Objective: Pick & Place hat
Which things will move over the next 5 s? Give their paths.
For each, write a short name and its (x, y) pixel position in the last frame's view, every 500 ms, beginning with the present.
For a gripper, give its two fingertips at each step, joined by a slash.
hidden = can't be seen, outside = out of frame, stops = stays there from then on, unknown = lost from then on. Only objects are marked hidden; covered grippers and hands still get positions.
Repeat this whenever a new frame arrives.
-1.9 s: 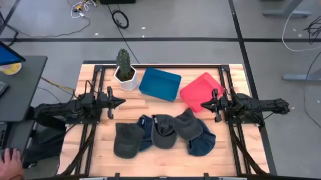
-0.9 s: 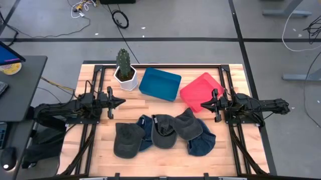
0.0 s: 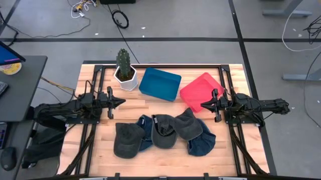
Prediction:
robot's left gripper: (126, 101)/(126, 101) (126, 101)/(126, 101) (125, 99)/(125, 99) (119, 90)/(119, 90) (119, 85)/(119, 85) (121, 78)/(121, 78) (123, 76)/(123, 76) (131, 78)/(132, 79) (135, 83)/(135, 84) (135, 92)/(135, 92) (135, 93)/(135, 93)
robot's right gripper: (201, 106)/(201, 104) (201, 106)/(201, 104) (202, 102)/(202, 101) (208, 92)/(207, 91) (215, 79)/(215, 78) (215, 75)/(215, 74) (207, 92)/(207, 89) (203, 108)/(202, 105) (206, 122)/(205, 120) (210, 132)/(207, 128) (204, 137)/(198, 127)

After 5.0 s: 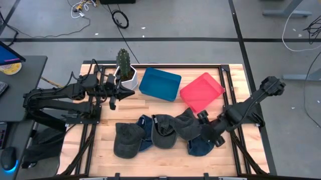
dark gray baseball cap: (187, 125) (187, 125) (187, 125) (187, 125) (186, 124) (184, 124) (181, 118) (177, 104) (180, 90) (174, 81) (164, 73)
robot's right gripper: (204, 137)/(198, 127) (201, 140)/(198, 131) (199, 139)/(196, 130) (200, 138)/(197, 130) (193, 133)/(192, 125) (191, 127)/(191, 127) (189, 117)/(189, 117) (188, 102)/(188, 102) (192, 90)/(192, 90) (186, 83)/(186, 83) (174, 74)/(174, 74)

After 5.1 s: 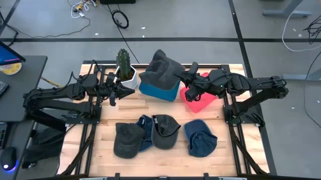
dark gray baseball cap: (161, 71) (159, 81) (156, 91) (155, 90) (156, 89) (156, 85) (154, 88) (151, 89) (153, 91) (155, 93) (160, 93)
robot's left gripper: (135, 91)/(135, 91) (135, 83)/(135, 83) (136, 84)/(133, 80) (143, 82)/(135, 79) (142, 87)/(132, 84) (140, 88)/(129, 85) (141, 86)/(131, 85) (137, 86)/(136, 86) (139, 82)/(138, 82) (149, 84)/(148, 84) (161, 87)/(161, 87)
robot's right gripper: (174, 74)/(174, 74) (174, 85)/(174, 85) (174, 91)/(174, 91) (174, 92)/(174, 92) (174, 88)/(174, 88) (173, 86)/(174, 86) (171, 90)/(171, 90) (168, 90)/(168, 89) (178, 83)/(181, 72) (189, 88)/(192, 76) (196, 89)/(200, 80)

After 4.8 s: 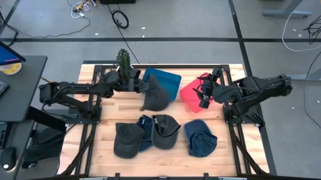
dark gray baseball cap: (155, 94) (166, 93) (171, 90) (168, 86) (165, 83) (166, 81) (167, 79) (164, 81) (161, 80) (159, 79) (159, 81)
robot's left gripper: (157, 86)/(157, 86) (169, 84)/(169, 84) (174, 83)/(174, 84) (174, 80)/(174, 81) (169, 78)/(170, 78) (167, 75)/(168, 76) (173, 77)/(173, 78) (167, 73)/(168, 74) (167, 72)/(167, 73) (165, 72)/(165, 73) (164, 76)/(165, 77)
robot's right gripper: (194, 89)/(198, 79) (197, 91)/(200, 84) stops

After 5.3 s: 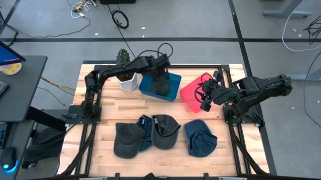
robot's left gripper: (160, 72)/(161, 73) (158, 74)/(159, 75) (155, 70)/(156, 71) (159, 73)/(159, 74) (154, 74)/(155, 75) (152, 74)/(152, 75) (151, 77)/(152, 79) (147, 74)/(151, 81) (157, 72)/(163, 79) (160, 102)/(161, 105) (158, 116)/(159, 117)
robot's right gripper: (196, 91)/(198, 85) (193, 95)/(196, 88) (187, 100)/(189, 93) (187, 100)/(189, 93) (187, 100)/(189, 93) (187, 100)/(189, 93) (187, 100)/(189, 93) (187, 100)/(189, 93) (190, 99)/(192, 92) (195, 95)/(197, 89) (194, 102)/(195, 96)

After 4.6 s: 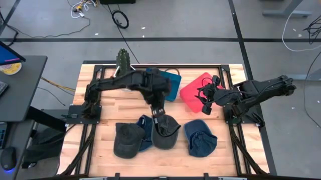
dark gray baseball cap with buckle: (165, 132) (165, 132) (165, 132) (165, 132) (165, 132) (165, 132) (166, 130) (171, 118) (174, 104) (183, 82) (192, 61)
robot's left gripper: (159, 108)/(160, 109) (158, 116)/(158, 116) (155, 120)/(161, 124) (152, 132)/(159, 135) (147, 133)/(154, 135) (150, 135)/(156, 137) (154, 133)/(156, 134) (158, 123)/(158, 123) (156, 112)/(157, 112) (175, 108)/(175, 109) (179, 81)/(179, 81)
robot's right gripper: (195, 96)/(197, 90) (193, 102)/(194, 96) (192, 102)/(193, 96) (193, 104)/(193, 97) (193, 105)/(193, 99) (193, 110)/(193, 104) (193, 112)/(194, 107) (197, 114)/(198, 109) (207, 106)/(207, 102) (209, 108)/(208, 103) (209, 104)/(206, 97)

